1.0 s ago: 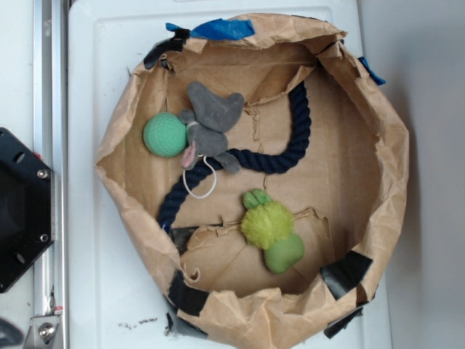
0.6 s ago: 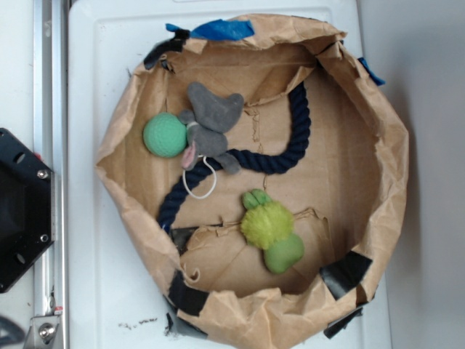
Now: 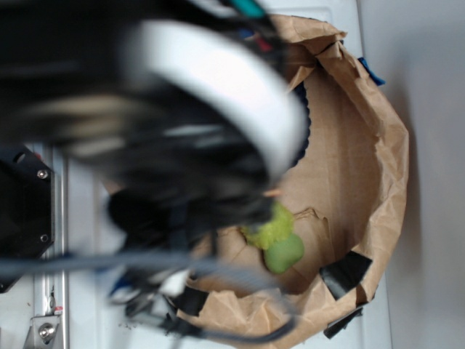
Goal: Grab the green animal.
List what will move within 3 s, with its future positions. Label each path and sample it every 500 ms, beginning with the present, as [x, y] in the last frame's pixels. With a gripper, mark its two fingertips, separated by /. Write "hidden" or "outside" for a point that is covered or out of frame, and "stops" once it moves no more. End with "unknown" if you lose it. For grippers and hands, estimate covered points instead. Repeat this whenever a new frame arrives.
green plush animal: [272, 231] [272, 231] [272, 231] [267, 242] [265, 248] [262, 238] [254, 203]
robot's right gripper: [197, 184]/[160, 287] [275, 165]/[231, 234] [279, 182]/[237, 238] [284, 235]/[240, 283] [280, 250]/[240, 289] [276, 246]/[245, 280] [257, 183]/[234, 233]

